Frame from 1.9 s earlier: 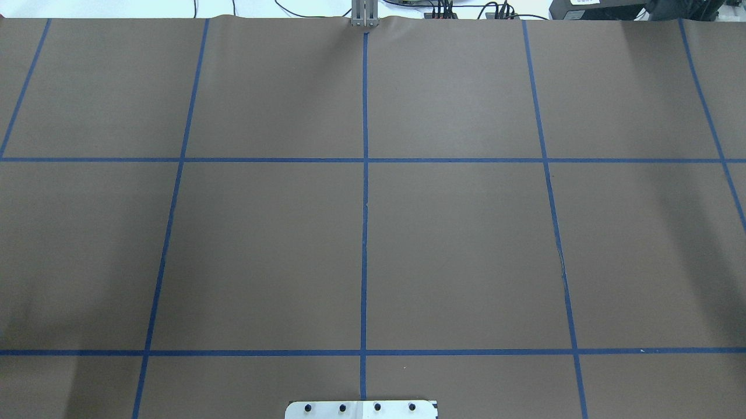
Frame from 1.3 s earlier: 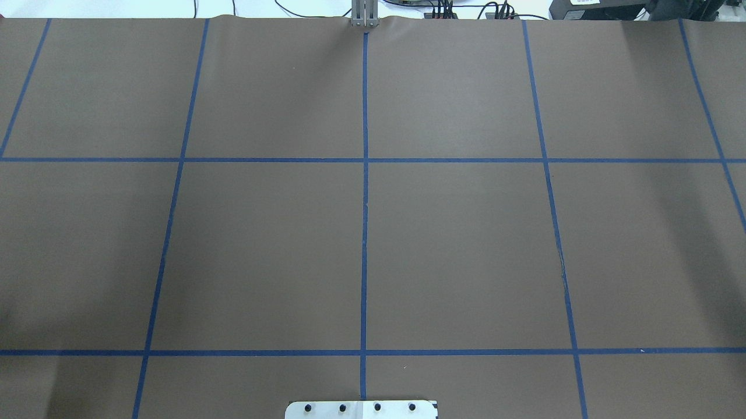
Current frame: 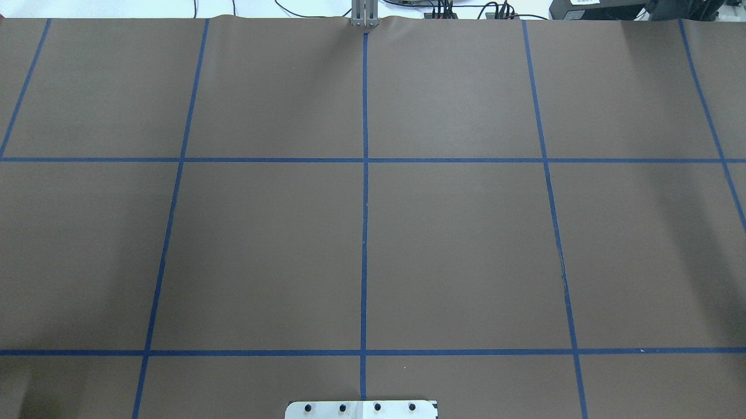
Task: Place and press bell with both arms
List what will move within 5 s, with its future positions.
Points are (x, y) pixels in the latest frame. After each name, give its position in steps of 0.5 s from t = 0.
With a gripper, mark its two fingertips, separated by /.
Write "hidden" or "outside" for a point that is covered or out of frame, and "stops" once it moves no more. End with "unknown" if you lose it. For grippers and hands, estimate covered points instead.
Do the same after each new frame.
robot's left gripper: outside outside outside outside outside outside outside outside (93, 57)/(129, 55) (195, 72)/(228, 71) (279, 97)/(309, 98)

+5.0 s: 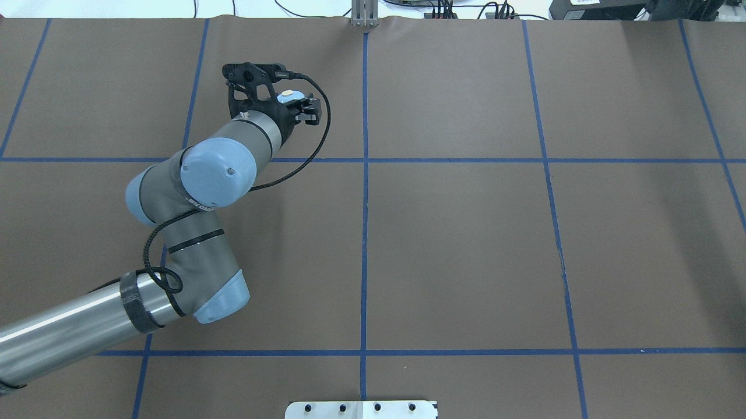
light blue bell: (290, 102) (331, 125) (352, 139) hidden hidden hidden hidden hidden hidden (364, 165) (364, 165)
robot's left gripper: (278, 96)/(309, 98) (316, 116)/(345, 118) (337, 125)/(365, 127) (345, 134)/(372, 137) (351, 137)/(378, 140) (352, 140)/(379, 143) (353, 143)/(381, 145) (352, 143)/(385, 146) (366, 125)/(403, 128) (334, 68)/(375, 73) (251, 36)/(291, 46)

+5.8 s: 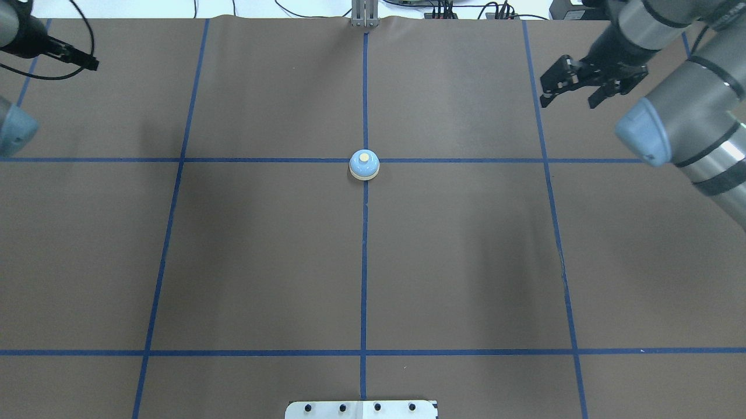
robot's left gripper: (61, 48)/(101, 64) outside/(22, 95) outside outside outside outside outside outside outside outside outside
robot's right gripper: (544, 106)/(588, 107) (430, 100)/(475, 106) (366, 103)/(398, 108) (363, 131)/(365, 131) (366, 144)/(366, 144) (366, 149)/(366, 149) (365, 155)/(365, 155) (365, 160)/(365, 160) (363, 158)/(363, 158) (366, 139)/(367, 139) (441, 117)/(477, 117)

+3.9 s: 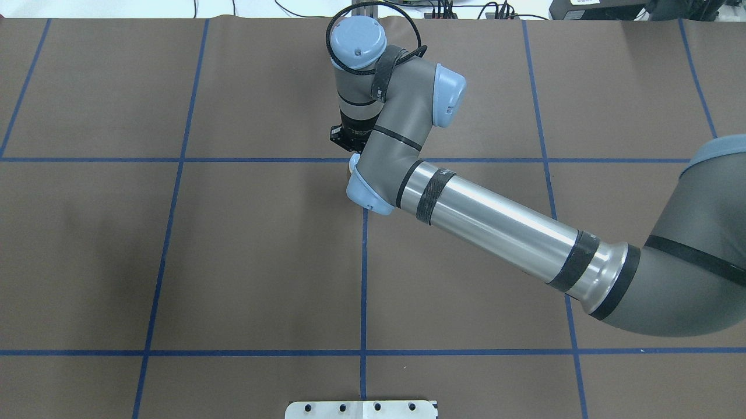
robot's right gripper: (364, 159)/(364, 159) (362, 142)/(362, 142) (421, 121)/(451, 122) (553, 114)/(599, 104) (698, 139)/(742, 126) outside outside outside outside outside outside

